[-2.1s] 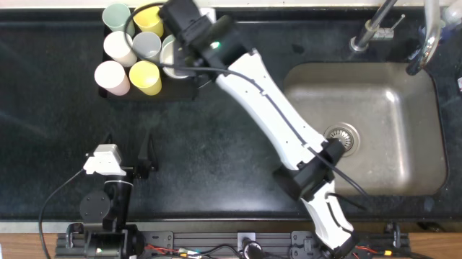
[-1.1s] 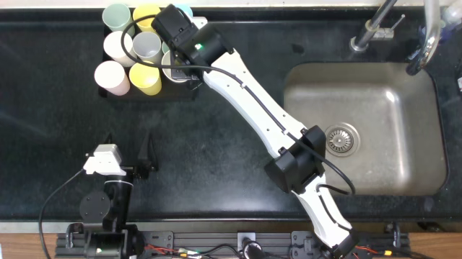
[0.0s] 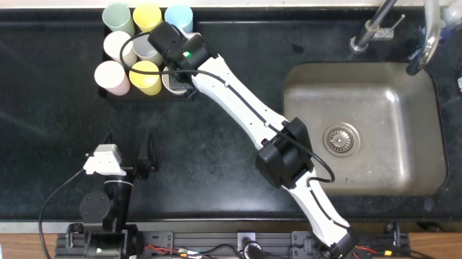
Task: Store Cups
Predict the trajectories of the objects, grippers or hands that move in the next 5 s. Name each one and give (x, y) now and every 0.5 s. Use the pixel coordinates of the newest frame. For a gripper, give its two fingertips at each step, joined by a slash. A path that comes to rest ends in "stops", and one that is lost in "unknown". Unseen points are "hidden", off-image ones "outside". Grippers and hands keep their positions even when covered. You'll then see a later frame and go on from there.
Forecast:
robot's right gripper: (192, 79)/(193, 79) (193, 82)/(194, 82) (193, 82)/(194, 82) (190, 86)/(201, 85) (181, 85)/(207, 82) (183, 85)/(212, 83) (186, 76)/(218, 74) (217, 53)/(261, 56) (303, 61)/(345, 79) (336, 133)/(373, 153) (344, 150)/(376, 171)

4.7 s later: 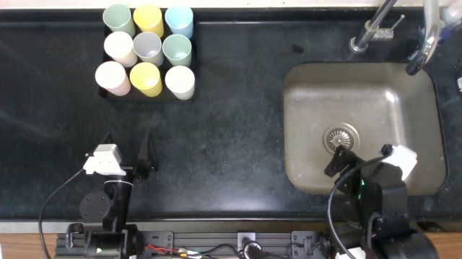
robot's right gripper: (340, 147)/(376, 168) (343, 153)/(373, 173) (337, 145)/(363, 163) (334, 147)/(360, 165) (341, 146)/(366, 166) (337, 148)/(362, 167) (336, 148)/(361, 167) (336, 148)/(361, 167) (334, 136)/(364, 149) (327, 133)/(365, 138) (325, 129)/(367, 129)

